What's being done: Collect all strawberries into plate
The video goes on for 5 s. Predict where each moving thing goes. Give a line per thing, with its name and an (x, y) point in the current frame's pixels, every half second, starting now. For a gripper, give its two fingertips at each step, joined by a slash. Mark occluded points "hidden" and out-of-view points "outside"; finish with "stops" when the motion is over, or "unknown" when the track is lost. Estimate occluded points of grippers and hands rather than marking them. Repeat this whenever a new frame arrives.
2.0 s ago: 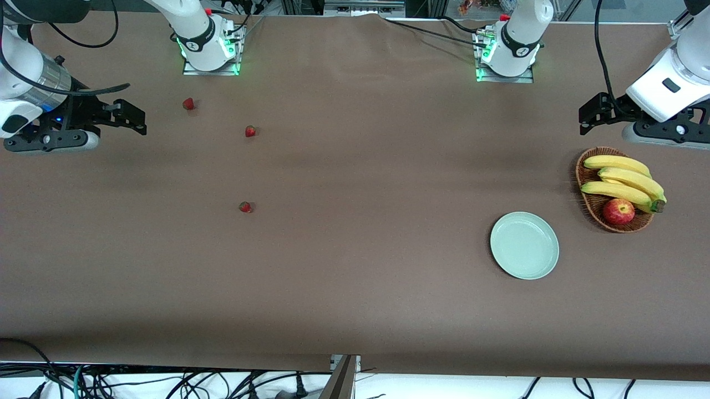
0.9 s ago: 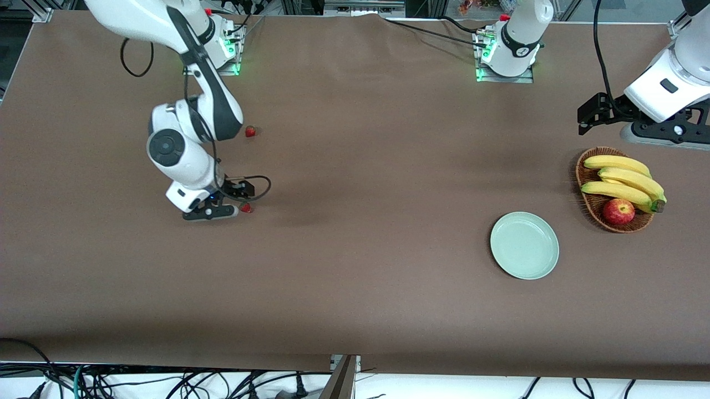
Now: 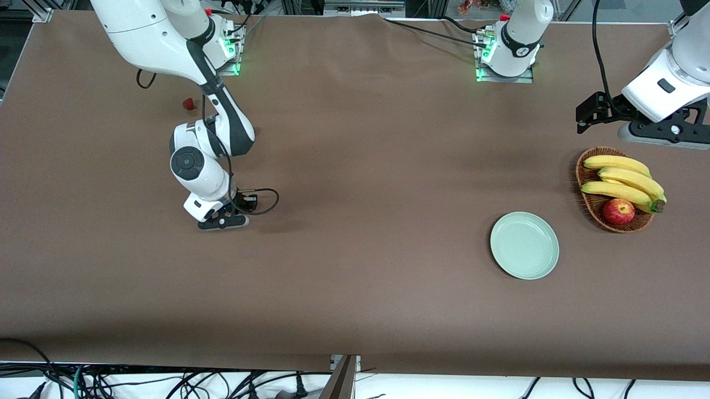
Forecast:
red strawberry: hidden hidden hidden (438, 188) (446, 169) (447, 159) hidden hidden hidden hidden hidden
red strawberry: hidden hidden (251, 132) (251, 132) hidden (251, 132) hidden hidden hidden (253, 133) (297, 155)
robot's left gripper: (580, 129)/(627, 134) (581, 129)/(628, 133) (589, 129)/(636, 133) (589, 129)/(636, 132) (569, 131)/(613, 136) (499, 153)/(533, 157) (449, 156)/(479, 156) (433, 150)/(458, 148) (440, 155)/(452, 154) (450, 163)/(460, 163) (501, 189)/(512, 191)
robot's right gripper: (235, 213)/(249, 211) (261, 213)/(271, 213) (351, 215)/(360, 217) (409, 205)/(422, 211) (321, 200)/(352, 208) (248, 168)/(276, 173) (227, 129)/(253, 137) (234, 127)/(257, 136) (242, 127)/(263, 135) (249, 130)/(257, 133) (277, 152)/(285, 154)

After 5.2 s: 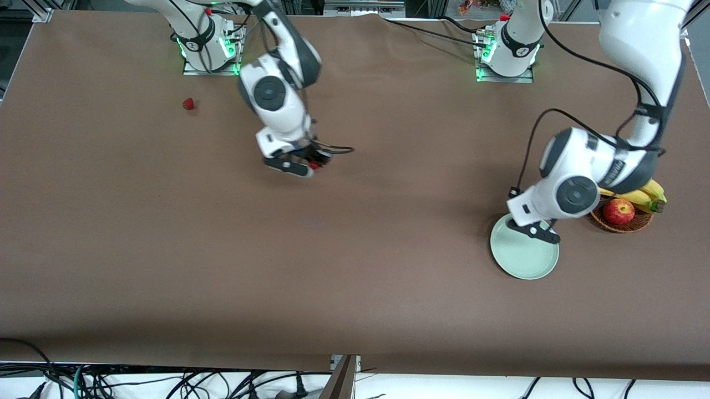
red strawberry: (315, 164) (393, 191) (426, 202) (432, 205) hidden hidden hidden hidden hidden hidden hidden
robot's left gripper: (519, 199)/(530, 203) (525, 225)/(534, 231) (516, 219)/(540, 237) (472, 205)/(500, 218) (422, 197)/(450, 206) (427, 200)/(447, 205) (446, 202)/(456, 205) (502, 218)/(511, 224) (506, 235)/(514, 245) (502, 227)/(523, 251) (487, 212)/(514, 228)
robot's right gripper: (308, 162)/(317, 164) (395, 189)/(403, 193) (401, 189)/(420, 201) (281, 185)/(311, 195) (183, 140)/(213, 147) (177, 112)/(202, 120) (169, 100)/(192, 108) (172, 100)/(190, 107) (178, 102)/(189, 106) (180, 107)/(188, 110) (244, 148)/(253, 151)

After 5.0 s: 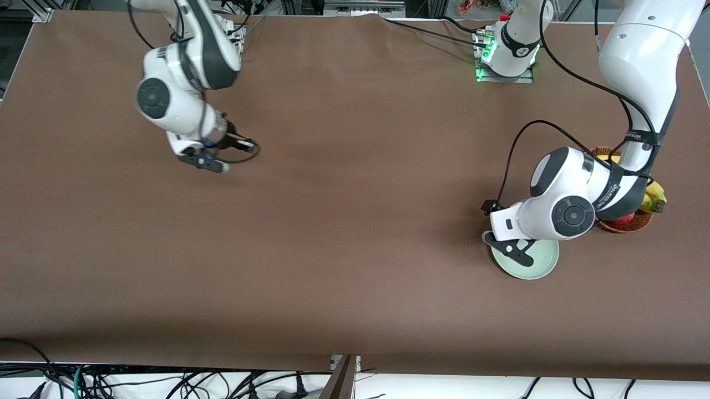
red strawberry: hidden hidden hidden (396, 236) (385, 236) (376, 234) hidden hidden hidden hidden hidden
robot's left gripper: (486, 212)/(514, 228) (474, 208)/(505, 219) (474, 207)/(504, 218) (462, 204)/(491, 215) (409, 216)/(436, 229) (373, 222)/(400, 233) (370, 229)/(392, 238) (378, 236)/(388, 240) (421, 228)/(432, 232) (507, 236)/(516, 244) (518, 238)/(533, 255)
robot's right gripper: (245, 148)/(255, 151) (352, 192)/(361, 196) (408, 196)/(419, 201) (379, 196)/(404, 210) (298, 198)/(330, 207) (234, 197)/(271, 200) (219, 196)/(258, 198) (159, 166)/(199, 166) (111, 127)/(152, 126) (112, 130)/(153, 127) (103, 135)/(146, 134)

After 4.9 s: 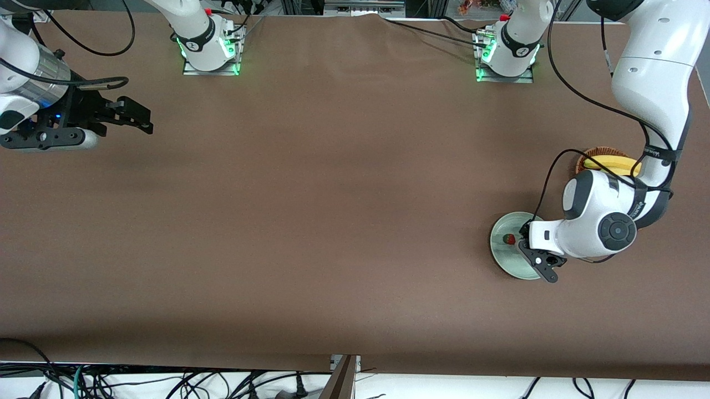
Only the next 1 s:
robot's left gripper: (522, 239)/(532, 251) (518, 233)/(539, 258) (544, 200)/(577, 220)

